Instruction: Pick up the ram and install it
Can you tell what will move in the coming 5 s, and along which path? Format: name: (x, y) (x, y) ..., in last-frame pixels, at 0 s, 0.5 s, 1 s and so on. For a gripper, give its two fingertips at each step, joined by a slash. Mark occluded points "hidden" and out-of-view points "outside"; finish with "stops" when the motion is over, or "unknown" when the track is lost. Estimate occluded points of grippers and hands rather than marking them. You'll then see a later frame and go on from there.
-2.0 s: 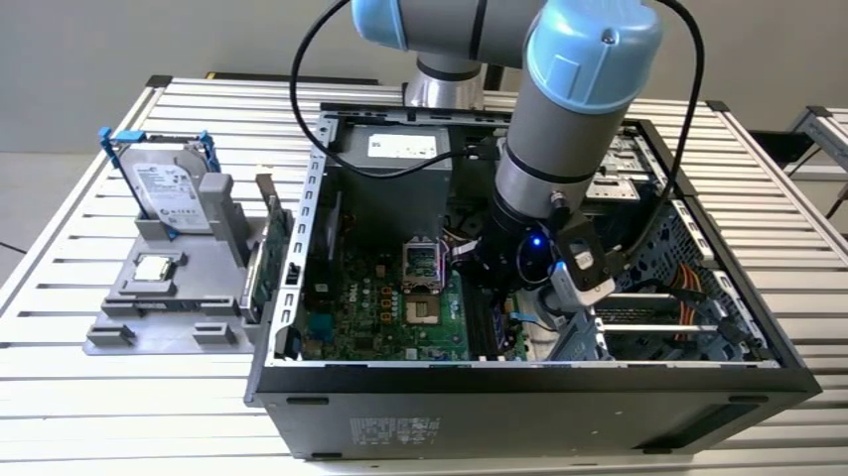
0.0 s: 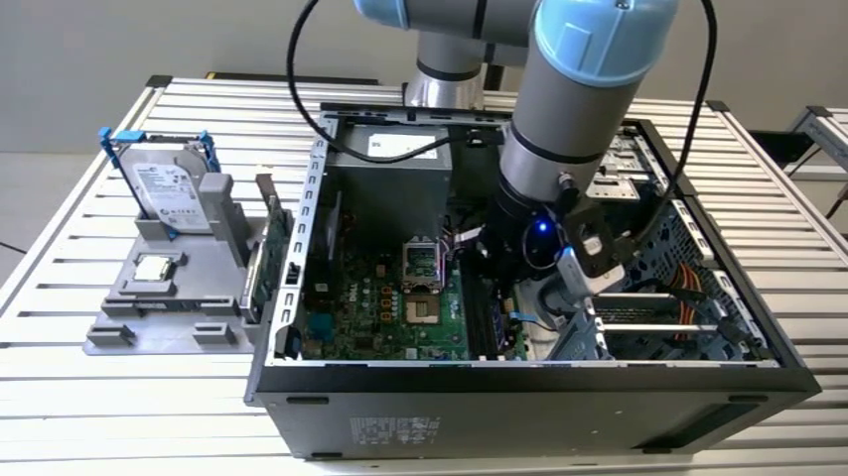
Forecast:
gripper: (538, 287)/(464, 285) (541, 279)/(466, 277) (502, 284)/(502, 284) stops

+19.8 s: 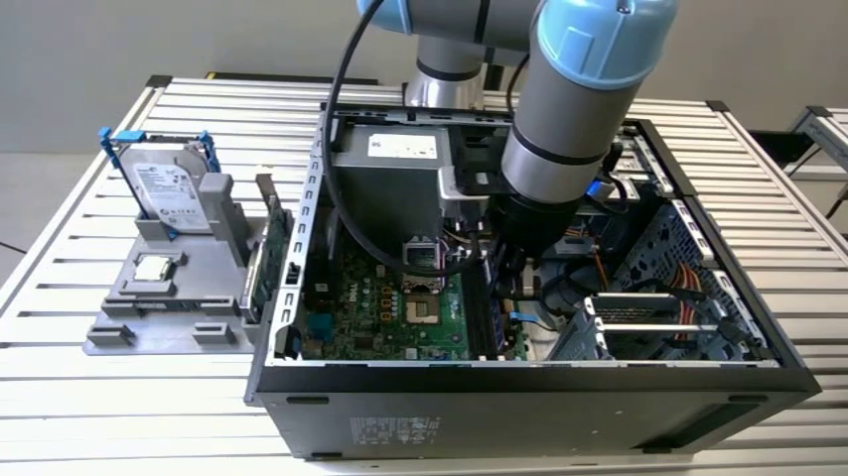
gripper: (498, 294)/(498, 294) (497, 296)/(497, 296) (497, 296)/(497, 296) (496, 298)/(496, 298) (496, 298)/(496, 298) (497, 297)/(497, 297) (499, 289)/(499, 289) (501, 284)/(501, 284) (503, 281)/(503, 281) (503, 279)/(503, 279) (505, 273)/(505, 273)

